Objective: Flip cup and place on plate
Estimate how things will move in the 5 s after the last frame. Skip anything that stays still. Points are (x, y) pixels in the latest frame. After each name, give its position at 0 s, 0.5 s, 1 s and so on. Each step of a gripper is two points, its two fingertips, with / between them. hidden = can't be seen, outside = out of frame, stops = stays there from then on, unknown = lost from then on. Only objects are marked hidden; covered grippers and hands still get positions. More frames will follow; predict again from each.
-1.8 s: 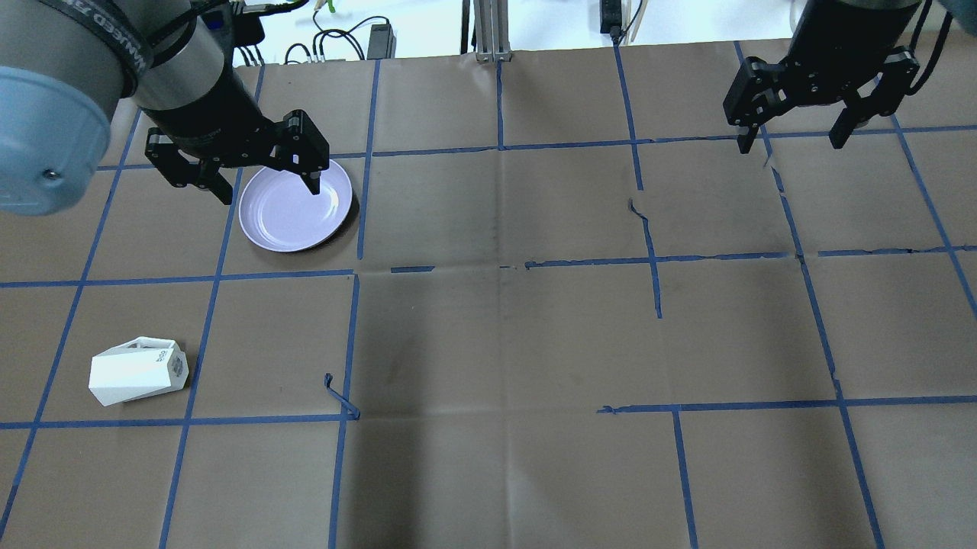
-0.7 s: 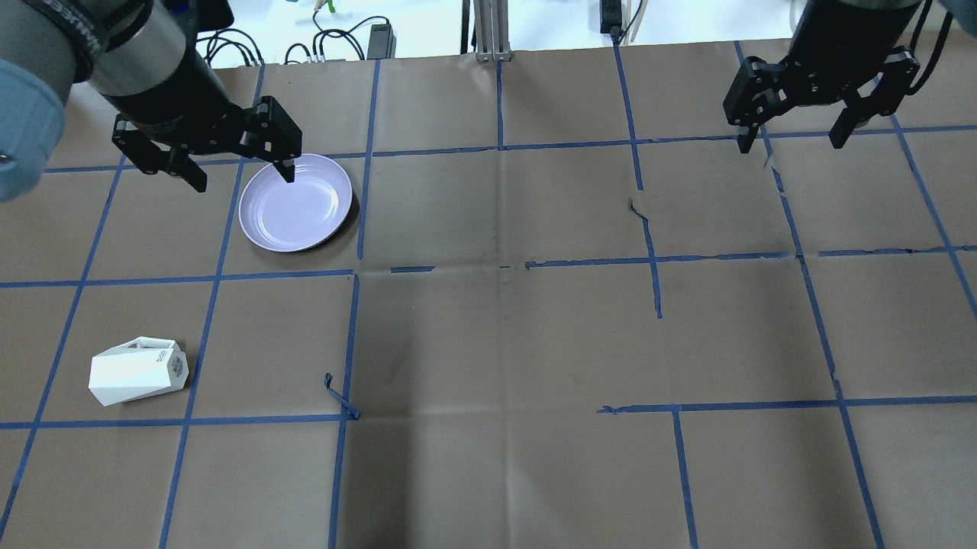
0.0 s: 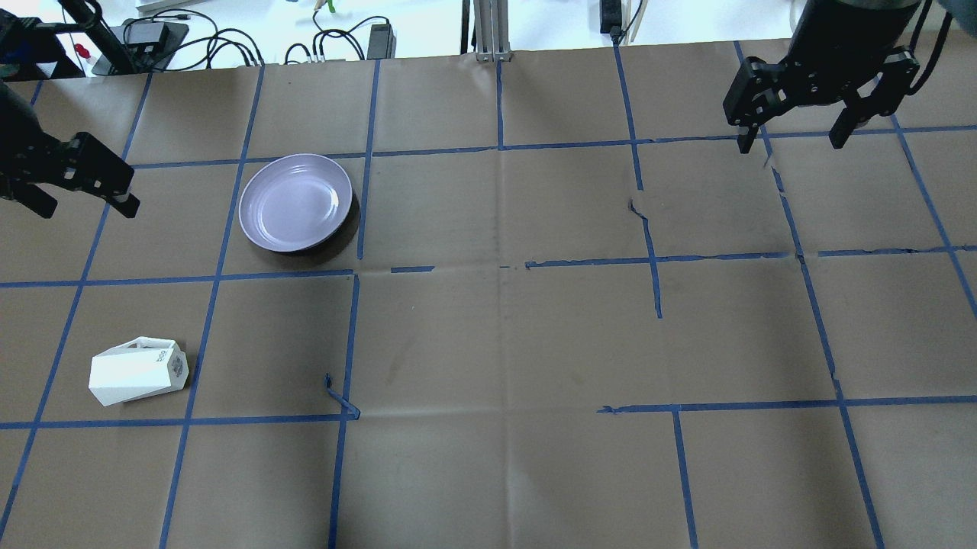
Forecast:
robot's left gripper: (62, 208)/(139, 207) outside/(32, 249) outside (10, 324)/(7, 318) (66, 340)/(52, 337) (97, 348)/(77, 342) (104, 352)/(77, 342) (113, 356)/(82, 344) (118, 358)/(86, 346) (125, 362)/(92, 349) (127, 362)/(105, 354)

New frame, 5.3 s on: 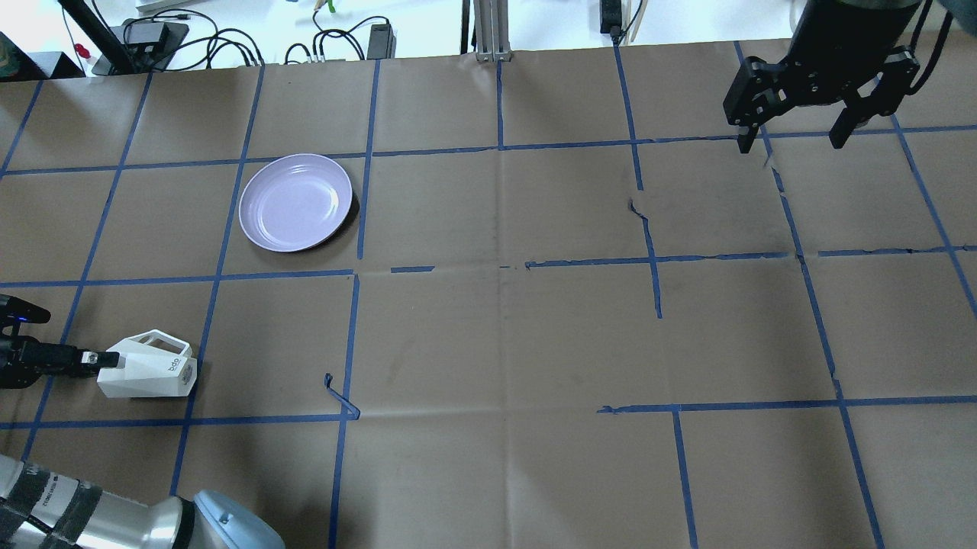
white faceted cup: (148, 366) (134, 363) (105, 355) (59, 295) (109, 218) (175, 178) (272, 173) (281, 184) (289, 190) (298, 196) (299, 197)
robot's left gripper: (124, 360)/(115, 357) (110, 354)/(109, 354) (54, 333)/(53, 332) (40, 280)/(41, 280) (120, 195)/(122, 195) (221, 155)/(223, 156) (290, 161)/(292, 162) (295, 175)/(297, 175) (271, 165)/(296, 177) (227, 143)/(280, 168) (188, 154)/(255, 173)

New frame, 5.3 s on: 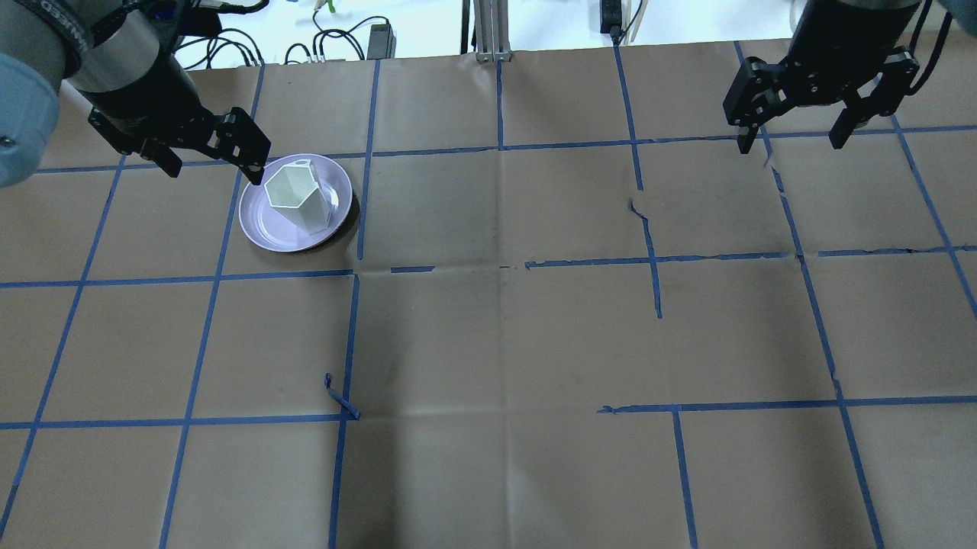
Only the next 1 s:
robot's left gripper: (182, 167)/(257, 176) (213, 166)/(292, 162) (247, 158)/(324, 154)

